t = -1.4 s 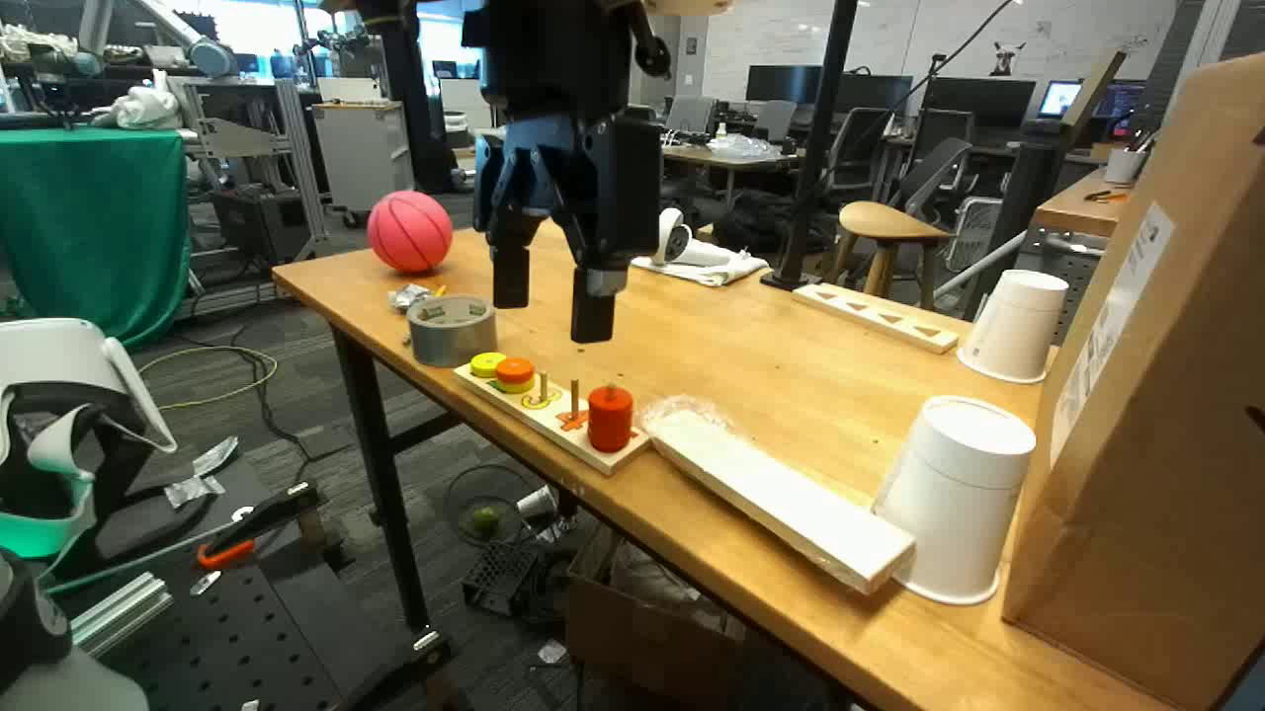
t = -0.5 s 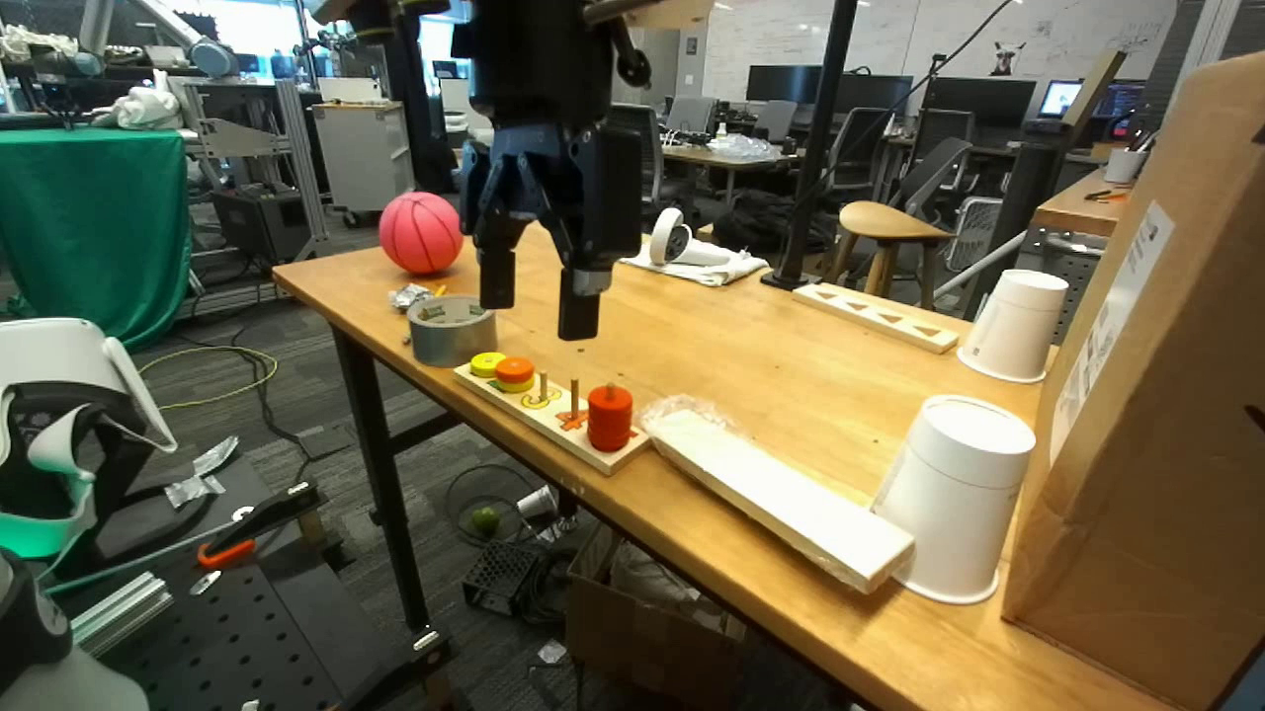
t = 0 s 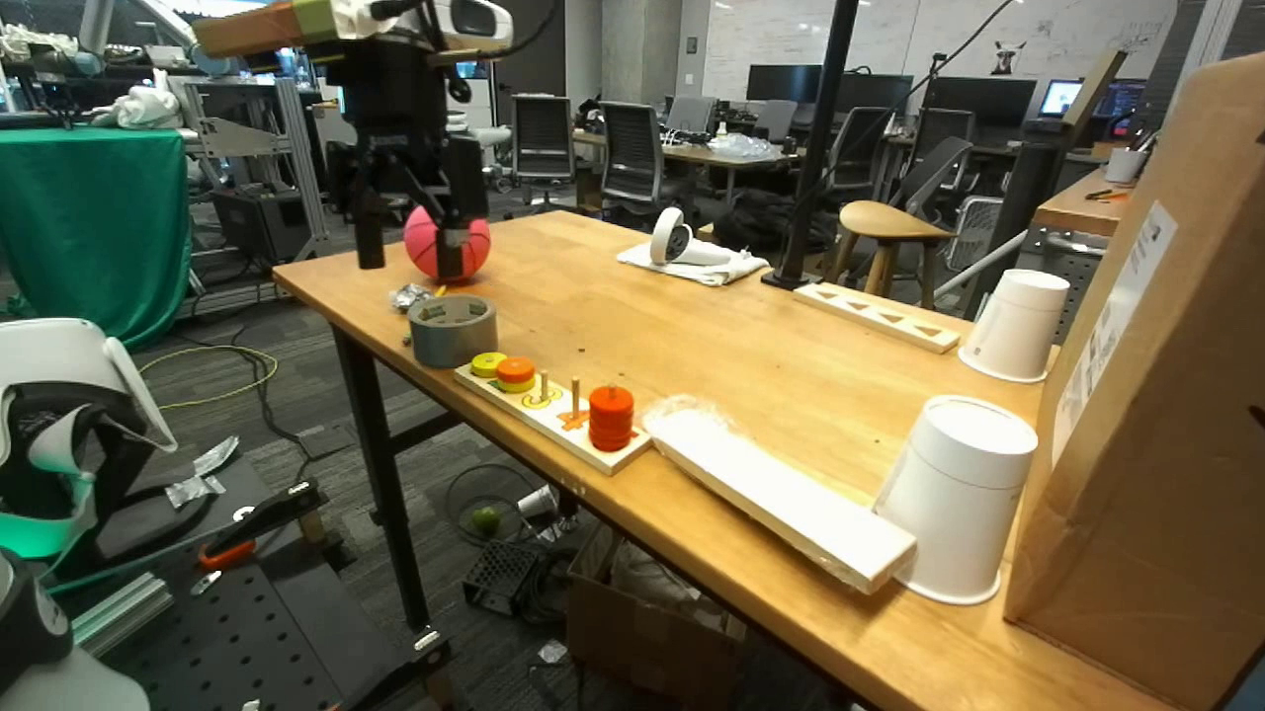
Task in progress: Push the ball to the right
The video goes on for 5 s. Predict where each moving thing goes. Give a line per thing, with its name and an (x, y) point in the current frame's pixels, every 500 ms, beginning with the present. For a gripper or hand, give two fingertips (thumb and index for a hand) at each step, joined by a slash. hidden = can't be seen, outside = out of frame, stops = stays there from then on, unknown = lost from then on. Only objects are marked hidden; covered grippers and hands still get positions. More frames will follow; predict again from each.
pink basketball: (447, 241) (440, 238) (433, 235) (427, 233) (429, 234) (430, 235) (432, 234) (435, 233) (442, 236) (463, 244) (520, 257)
human hand: outside outside outside (43, 219)/(79, 240) (91, 226)/(125, 246) (139, 233)/(172, 251) (175, 237)/(208, 254) (192, 239)/(228, 255) (184, 263)/(220, 281) (48, 205)/(77, 210) outside
gripper: (452, 277)/(378, 271) (323, 247)/(238, 246) (286, 238)/(191, 243) (269, 260)/(175, 267) (222, 243)/(134, 251) (253, 210)/(179, 220) (306, 199)/(244, 208) (323, 186)/(271, 199) (356, 184)/(309, 198) (491, 215)/(447, 231) (584, 149)/(540, 182)

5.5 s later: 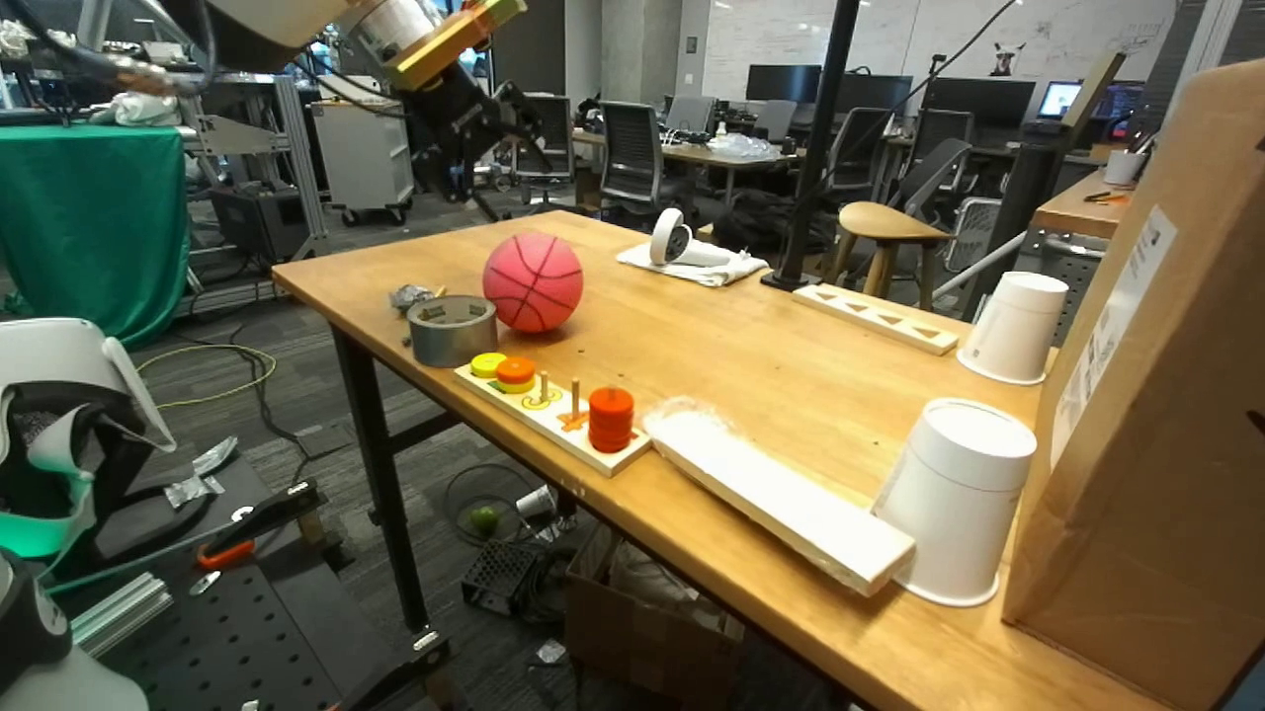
pink basketball: (532, 282) (569, 306) (606, 331) (590, 323) (572, 320) (569, 321) (572, 323) (612, 318) (664, 310) (704, 307) (757, 306)
gripper: (544, 175)/(495, 222) (480, 267)/(417, 313) (479, 257)/(417, 302) (507, 256)/(440, 301) (526, 269)/(442, 302) (520, 285)/(430, 307) (505, 343)/(407, 347) (536, 339)/(441, 336) (679, 260)/(594, 289) (659, 281)/(575, 320) (559, 264)/(479, 308)

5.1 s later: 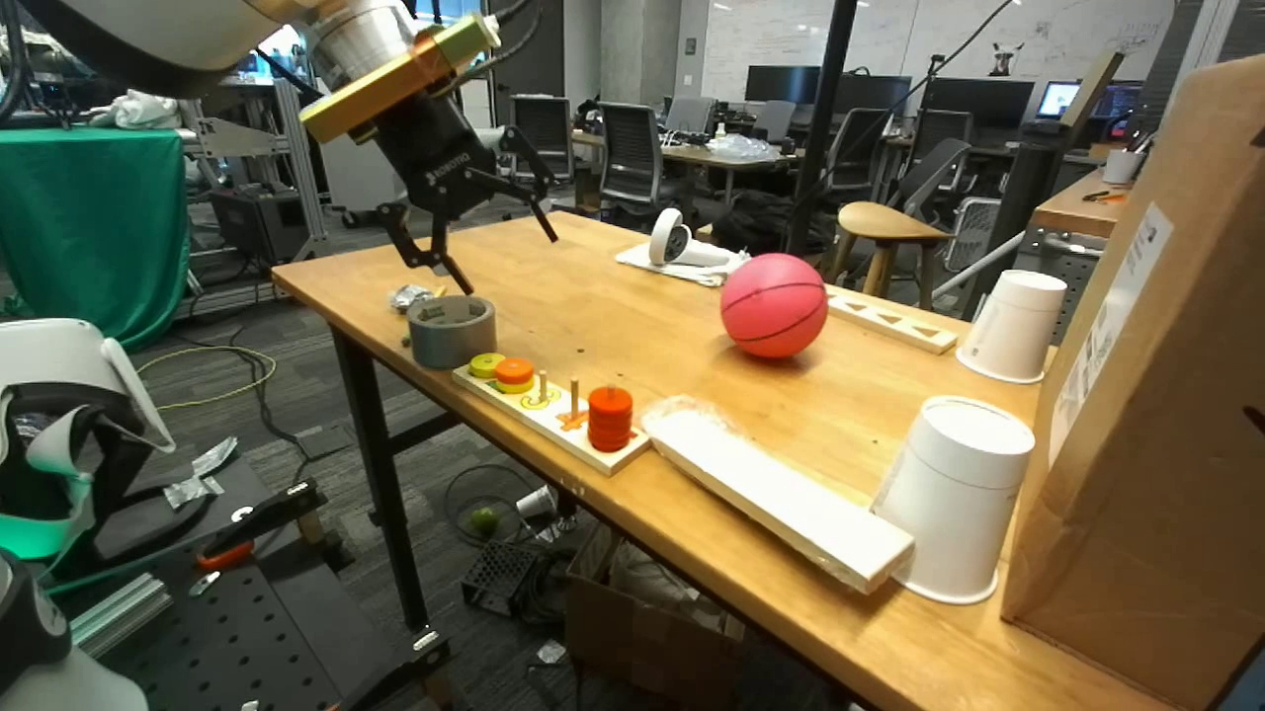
pink basketball: (773, 306) (905, 316) (919, 324) (851, 323) (815, 320) (818, 318) (871, 321) (915, 320) (886, 316) (839, 311) (913, 340)
human hand: outside (10, 213)/(34, 225) (41, 244)/(91, 240) (78, 264)/(137, 250) (120, 309)/(177, 310) (139, 371)/(189, 392) (142, 393)/(187, 416) (144, 397)/(184, 418) (141, 399)/(177, 418) (137, 401)/(168, 417) (136, 401)/(166, 417)
gripper: (551, 239)/(475, 289) (526, 190)/(464, 245) (516, 188)/(460, 239) (547, 196)/(492, 235) (608, 186)/(557, 219) (671, 220)/(625, 244) (762, 250)/(717, 272) (807, 266)/(760, 288) (803, 269)/(757, 291) (780, 273)/(740, 297) (918, 313)/(858, 337)

